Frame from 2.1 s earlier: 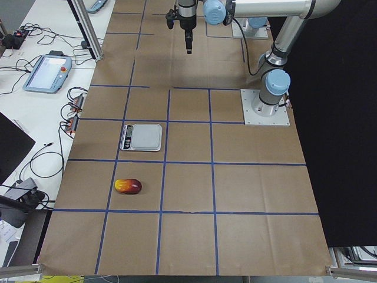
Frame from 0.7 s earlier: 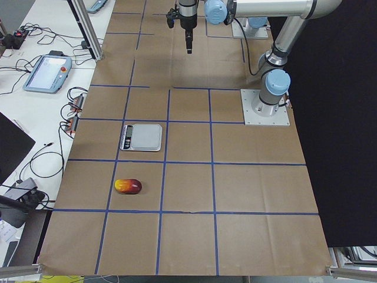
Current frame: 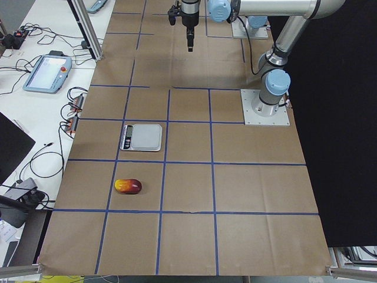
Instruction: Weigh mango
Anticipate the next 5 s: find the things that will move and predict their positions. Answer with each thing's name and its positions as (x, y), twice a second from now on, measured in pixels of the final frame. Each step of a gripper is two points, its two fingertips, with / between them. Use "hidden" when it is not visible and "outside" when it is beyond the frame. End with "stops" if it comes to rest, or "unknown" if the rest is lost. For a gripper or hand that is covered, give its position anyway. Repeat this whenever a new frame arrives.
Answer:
robot's left gripper: (190, 52)/(190, 41) (192, 53)/(191, 41) (191, 53)/(191, 42) (188, 62)/(188, 50) (185, 80)/(185, 68) (174, 101)/(174, 87) (158, 130)/(159, 116) (138, 164)/(140, 148) (127, 188)/(130, 170) (126, 191)/(129, 173) (126, 194)/(129, 176)

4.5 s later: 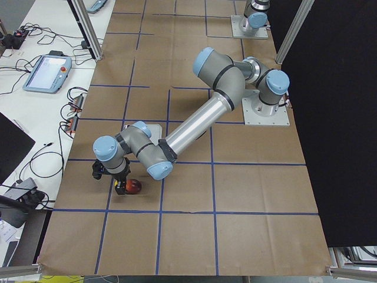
red and yellow mango: (128, 186) (128, 186) (128, 186) (128, 181) (128, 172) (132, 147) (140, 130) (142, 133) stops
robot's left gripper: (126, 191)/(129, 173) (126, 194)/(128, 176) (125, 195)/(127, 180) (127, 192)/(128, 180) (126, 180)/(128, 168) (125, 153)/(127, 142) (137, 138)/(139, 127) (140, 140)/(141, 130) (140, 141)/(141, 131) (140, 141)/(141, 130) (139, 134)/(140, 120)

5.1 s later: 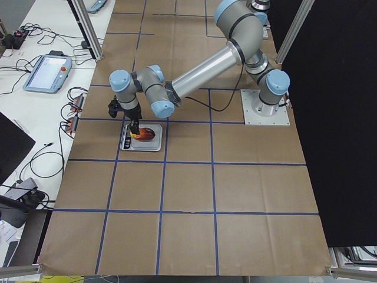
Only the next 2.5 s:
robot's left gripper: (139, 130)/(141, 115) (153, 94)/(154, 81) (164, 62)/(166, 52) (170, 56)/(172, 46) stops

